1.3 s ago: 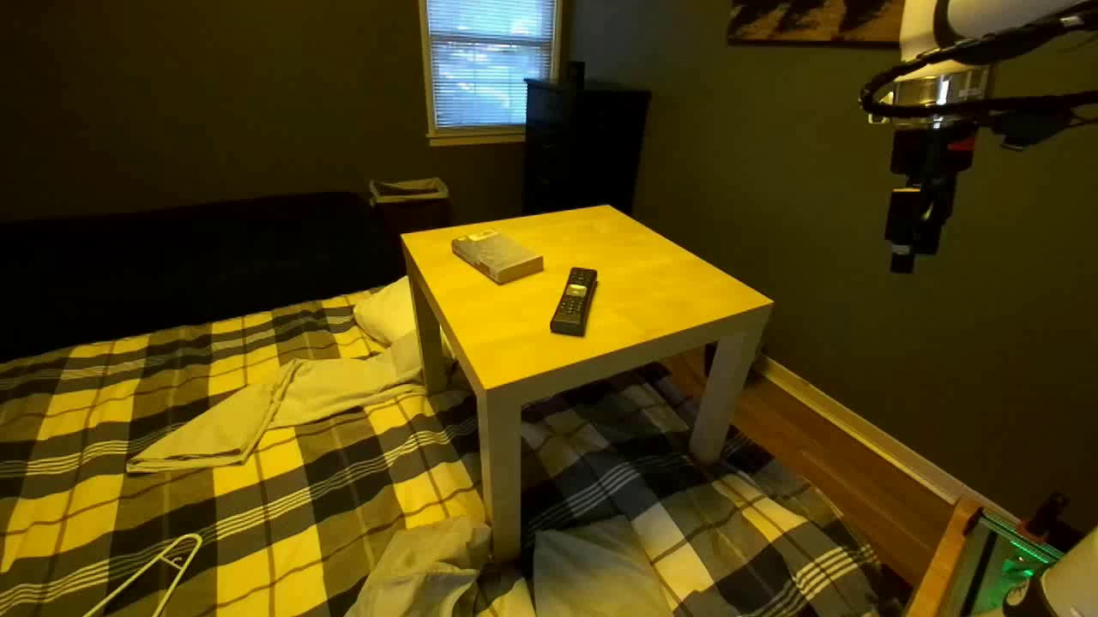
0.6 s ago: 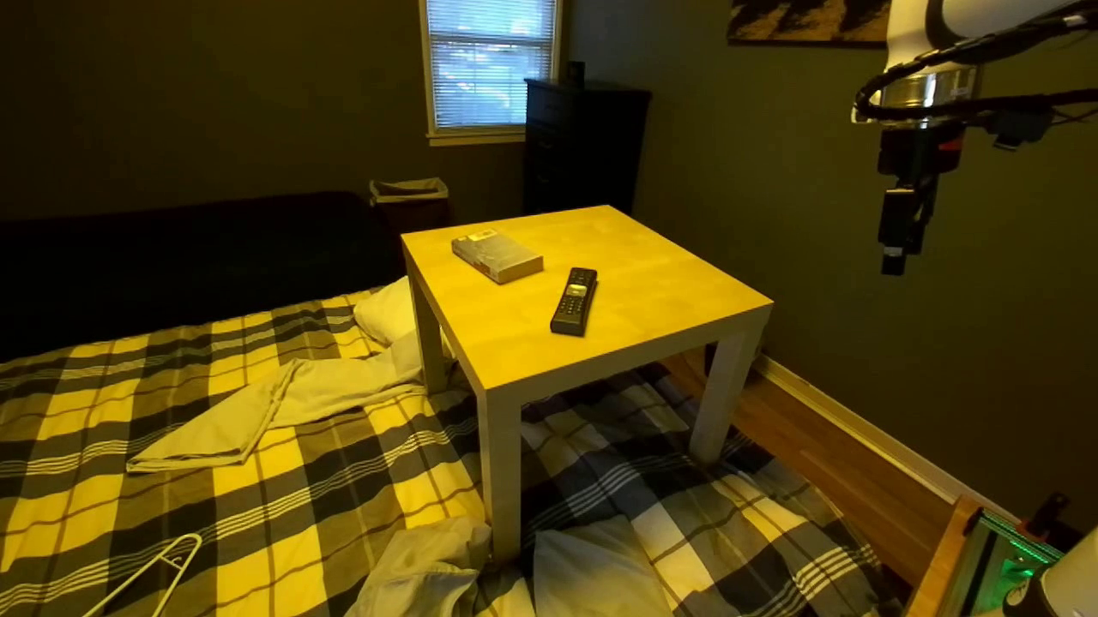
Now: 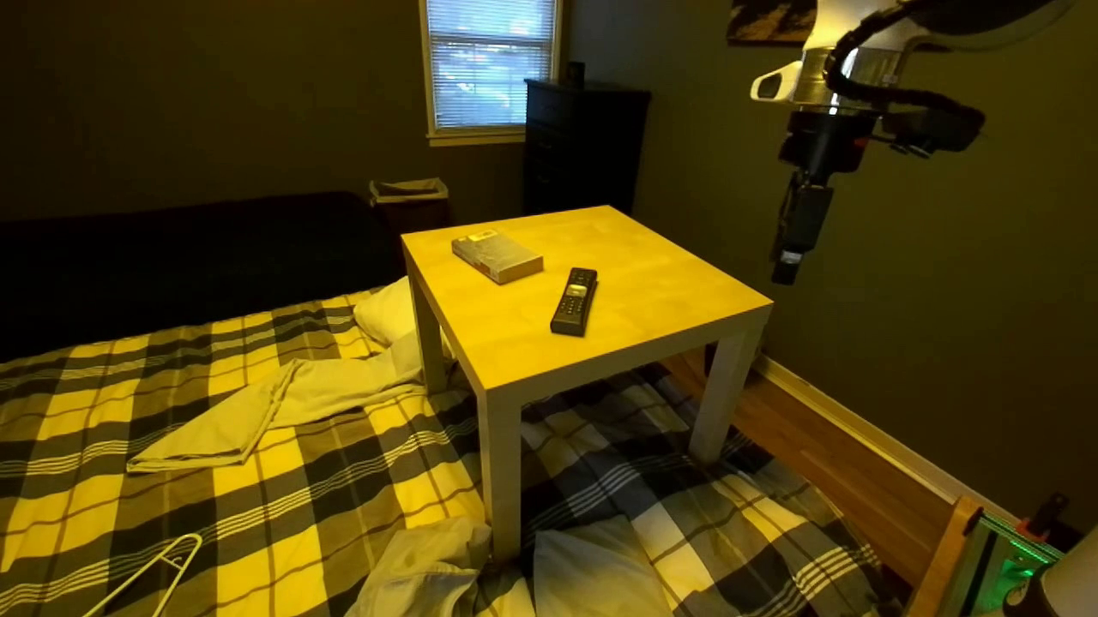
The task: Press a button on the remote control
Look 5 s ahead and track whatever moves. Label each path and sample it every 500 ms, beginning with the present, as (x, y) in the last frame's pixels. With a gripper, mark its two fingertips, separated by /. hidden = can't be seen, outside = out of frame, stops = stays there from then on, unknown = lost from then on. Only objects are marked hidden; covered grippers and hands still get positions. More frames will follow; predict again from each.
gripper: (779, 261)/(782, 282) (641, 261)/(638, 269) (582, 260)/(582, 260) (568, 263)/(568, 263) (564, 274)/(563, 274) (563, 279)/(562, 280) stops

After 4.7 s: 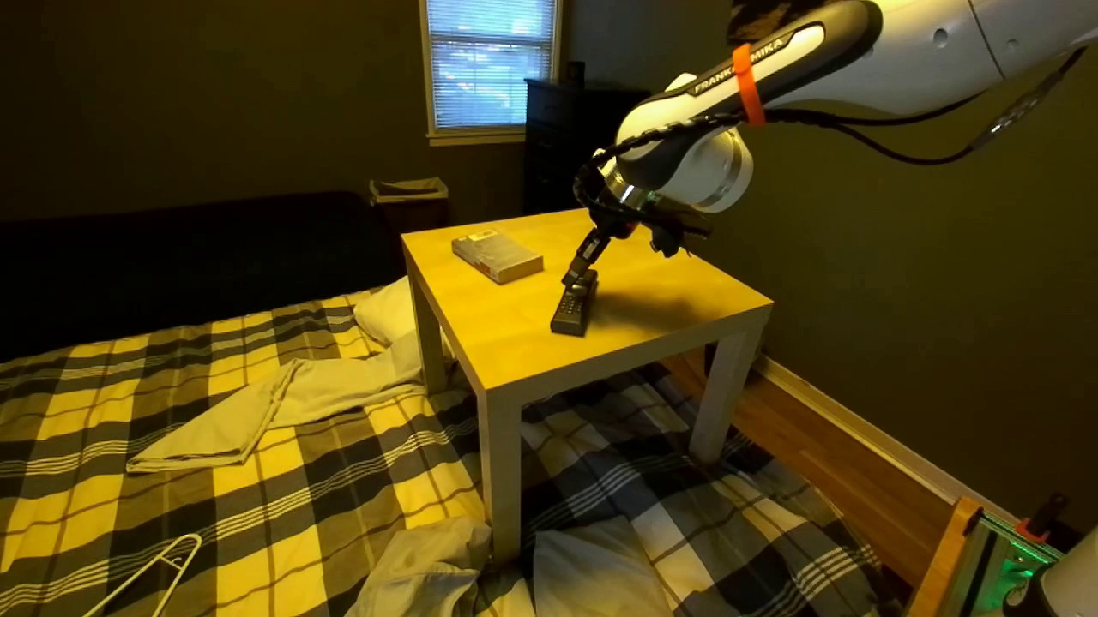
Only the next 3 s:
gripper: (567, 285)/(567, 285) (566, 287)/(566, 287) (565, 287)/(565, 287) (565, 288)/(565, 288) (566, 289)/(566, 289) (569, 266)/(568, 266) (659, 210)/(651, 218)

